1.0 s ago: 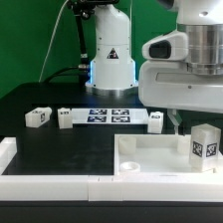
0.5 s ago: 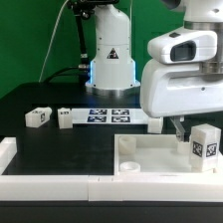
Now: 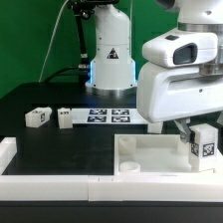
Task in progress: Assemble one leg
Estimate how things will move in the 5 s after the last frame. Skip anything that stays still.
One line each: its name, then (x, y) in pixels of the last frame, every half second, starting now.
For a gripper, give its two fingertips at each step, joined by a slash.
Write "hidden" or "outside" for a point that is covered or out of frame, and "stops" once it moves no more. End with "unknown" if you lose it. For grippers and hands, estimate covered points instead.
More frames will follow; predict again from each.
gripper: (188, 141)/(219, 134) (195, 139)/(214, 137) (189, 138)/(208, 141) (193, 137)/(208, 143) (183, 135)/outside (181, 140)/outside (185, 145)/(221, 135) (192, 143)/(214, 137) (193, 140)/(213, 139) (195, 138)/(214, 142) (190, 136)/(219, 145)

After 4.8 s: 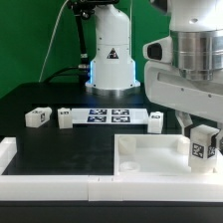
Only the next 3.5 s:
white table leg with tags: (204, 149) (204, 149) (204, 149) (204, 149) (204, 149) (200, 149) (195, 149) (193, 149)
white square tabletop: (168, 157) (168, 157) (168, 157) (168, 157) (168, 157) (164, 155) (159, 155) (158, 156)
gripper: (196, 137)/(212, 143) (185, 135)/outside (184, 141)/outside (190, 143)/outside (199, 141)/(215, 137) (196, 139)/(216, 140) (182, 137)/(200, 142) (170, 134)/(207, 146)

